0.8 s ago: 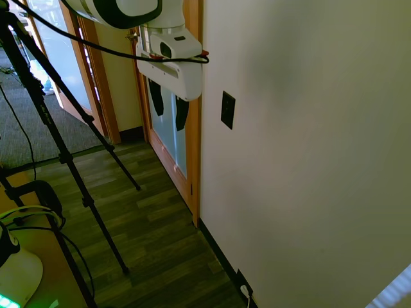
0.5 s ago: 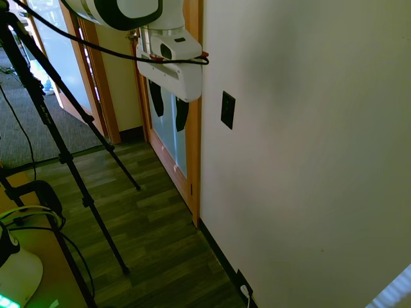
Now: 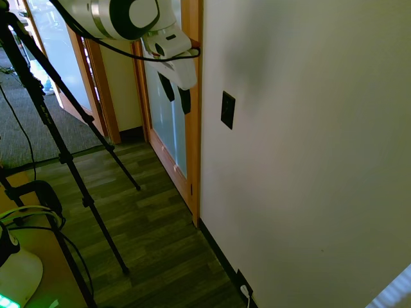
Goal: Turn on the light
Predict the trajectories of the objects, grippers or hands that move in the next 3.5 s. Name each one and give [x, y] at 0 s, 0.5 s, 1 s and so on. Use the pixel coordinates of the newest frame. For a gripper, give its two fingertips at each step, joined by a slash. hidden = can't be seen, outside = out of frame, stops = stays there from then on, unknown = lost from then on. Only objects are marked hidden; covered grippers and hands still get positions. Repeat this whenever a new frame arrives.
robot gripper: [171, 101]/[187, 114] [200, 99]/[213, 112] [208, 105]/[221, 118] [214, 110]/[227, 123] [218, 113]/[229, 125] [222, 118]/[228, 123] [223, 119]/[226, 122] [225, 105]/[227, 108]

